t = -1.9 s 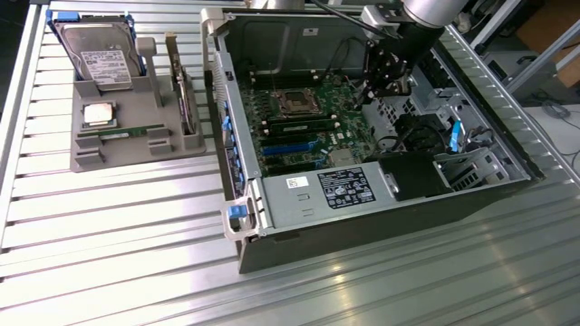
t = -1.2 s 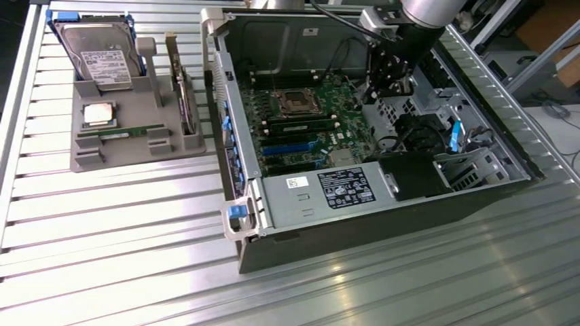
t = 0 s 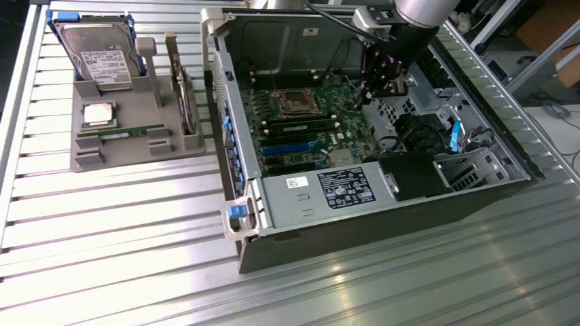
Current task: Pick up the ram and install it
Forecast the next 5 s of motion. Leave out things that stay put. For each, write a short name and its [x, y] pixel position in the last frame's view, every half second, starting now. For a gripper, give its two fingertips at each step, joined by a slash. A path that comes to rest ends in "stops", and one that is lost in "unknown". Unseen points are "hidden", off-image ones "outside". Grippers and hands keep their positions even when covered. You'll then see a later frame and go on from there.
black robot gripper: [354, 107]/[357, 109] [354, 108]/[357, 109] [348, 110]/[352, 112] [339, 113]/[343, 115] [338, 114]/[341, 116] [336, 115]/[340, 117] [335, 117]/[338, 118] stops

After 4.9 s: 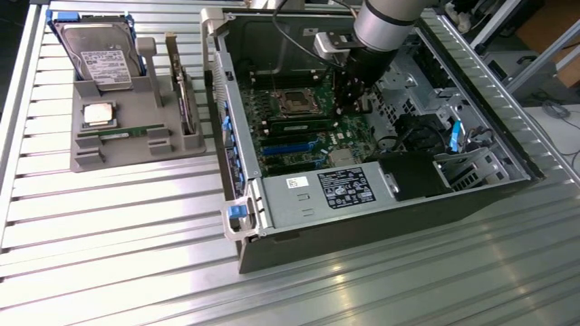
black robot gripper: [333, 115]/[337, 117] [323, 115]/[326, 117] [312, 115]/[315, 117] [298, 117]/[302, 119] [288, 120]/[291, 121] [280, 122]/[284, 123] [279, 123]/[283, 125] [283, 123]/[286, 125] [291, 120]/[295, 122] [304, 119]/[308, 120] [319, 117]/[323, 119]

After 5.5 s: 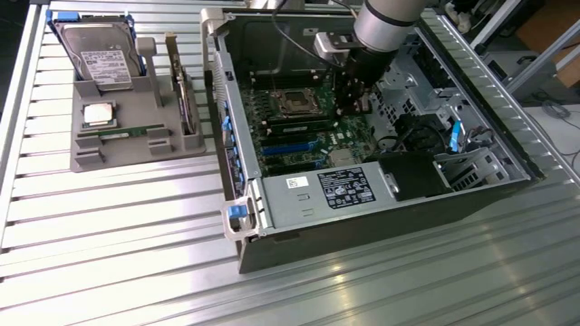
black robot gripper: [333, 116]/[337, 118] [341, 113]/[345, 115] [349, 110]/[352, 112] [356, 107]/[360, 109] [359, 105]/[363, 106] [361, 102]/[365, 103] [363, 99]/[367, 100] stops

